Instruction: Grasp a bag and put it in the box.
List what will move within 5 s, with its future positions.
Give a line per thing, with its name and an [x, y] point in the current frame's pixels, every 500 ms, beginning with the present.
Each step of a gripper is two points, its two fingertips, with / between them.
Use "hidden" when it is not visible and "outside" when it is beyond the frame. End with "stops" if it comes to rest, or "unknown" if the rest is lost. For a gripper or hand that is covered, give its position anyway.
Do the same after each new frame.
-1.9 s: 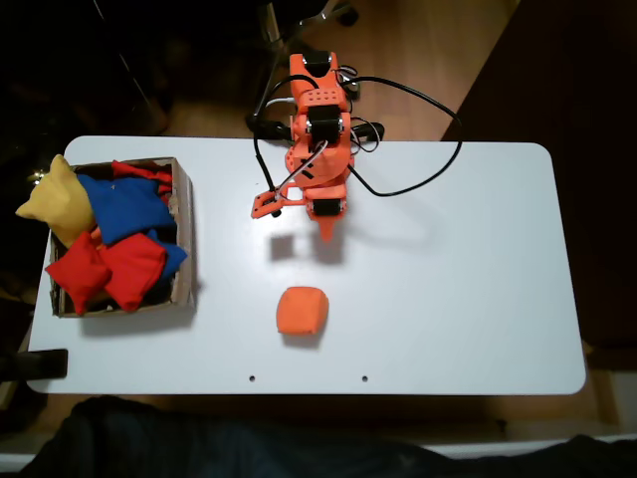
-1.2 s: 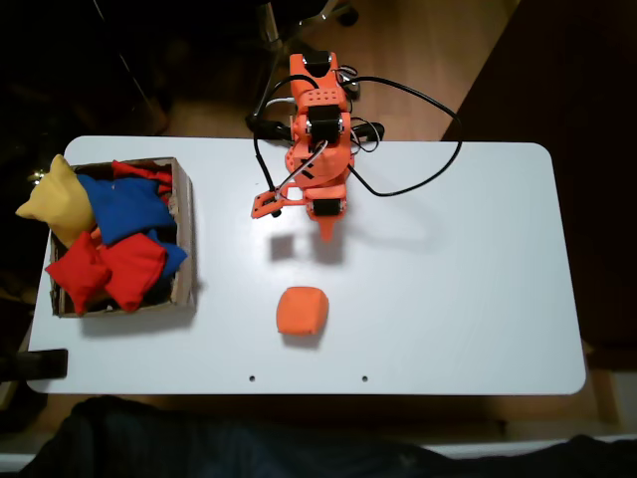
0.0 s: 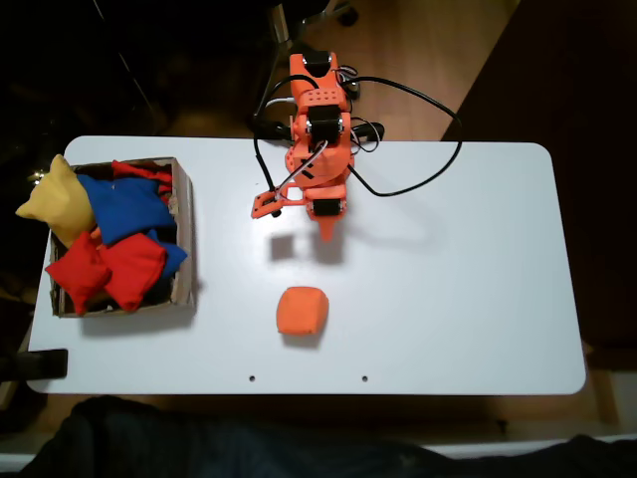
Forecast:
gripper: [327, 241]/[327, 241] [327, 241]/[327, 241] [326, 241]/[326, 241] [327, 241]/[327, 241] [333, 241]/[333, 241] [336, 239]/[336, 239] [342, 244]/[342, 244] [340, 257]/[340, 258] [319, 276]/[319, 276] [287, 294]/[287, 294] [277, 294]/[277, 294]

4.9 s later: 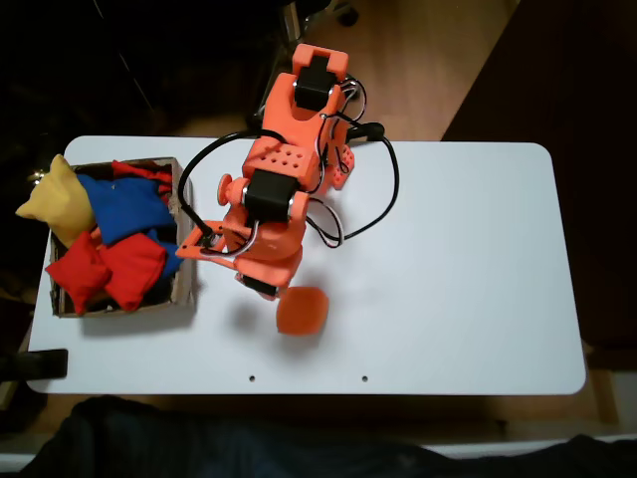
orange bean bag: [302, 311] [302, 311] [302, 311] [302, 311] [302, 311] [302, 311] [302, 311] [302, 311] [302, 311] [304, 309] [304, 298]
gripper: [278, 294]/[278, 294] [277, 293]/[277, 296] [280, 289]/[283, 302] [281, 282]/[294, 326] [285, 270]/[304, 314] [284, 275]/[303, 323] [282, 285]/[299, 344] [293, 292]/[308, 350] [299, 292]/[316, 348] [303, 284]/[320, 337] [304, 278]/[315, 308]

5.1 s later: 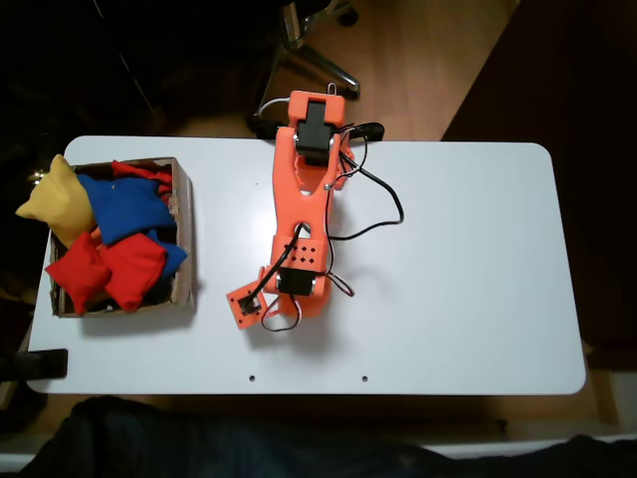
orange bean bag: [304, 296] [299, 295] [292, 291] [280, 272] [258, 246] [192, 192] [137, 161] [98, 164] [59, 167] [71, 176] [96, 187]
gripper: [304, 276]/[314, 303] [301, 282]/[308, 306] [296, 280]/[301, 306] [293, 271]/[297, 298] [267, 247]/[267, 273] [206, 212]/[193, 230] [136, 167]/[106, 175] [76, 164]/[34, 171] [56, 172]/[16, 182] [72, 184]/[41, 197] [104, 196]/[81, 213]

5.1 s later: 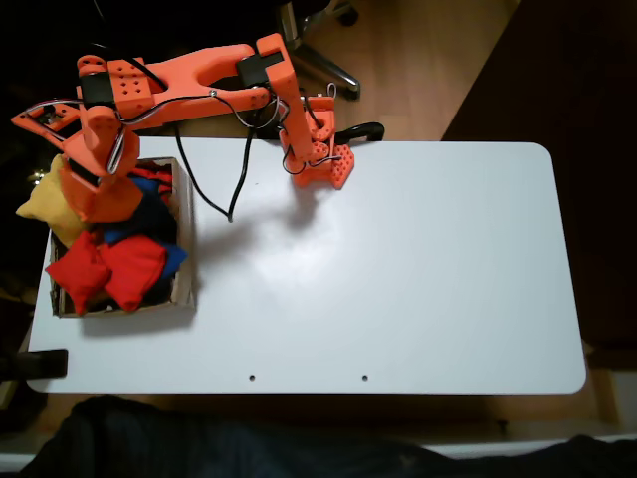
orange bean bag: [101, 189] [109, 194] [117, 198] [113, 202] [101, 204] [118, 202] stops
gripper: [111, 196]/[88, 212] [132, 200]/[111, 221] [130, 196]/[83, 240] [112, 191]/[43, 237] [95, 190]/[11, 228] [127, 185]/[51, 228] [166, 176]/[93, 221] [207, 178]/[140, 224] [253, 189]/[201, 226] [297, 225]/[265, 254] [320, 255]/[319, 256]

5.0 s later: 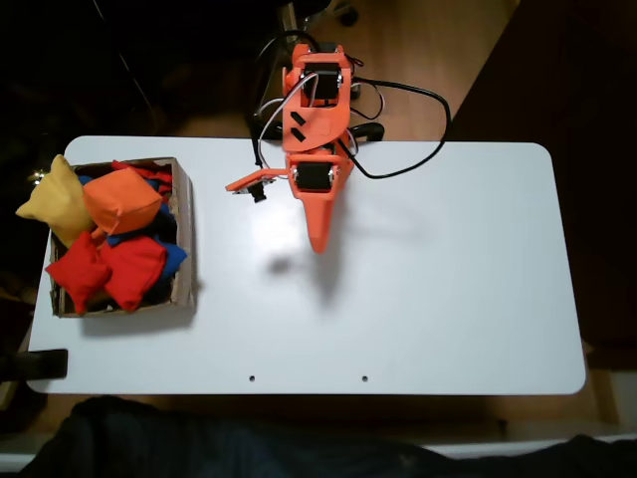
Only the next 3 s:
gripper: [321, 255]/[321, 255] [325, 260]/[325, 260] [322, 250]/[322, 250] [320, 242]/[320, 242] stops

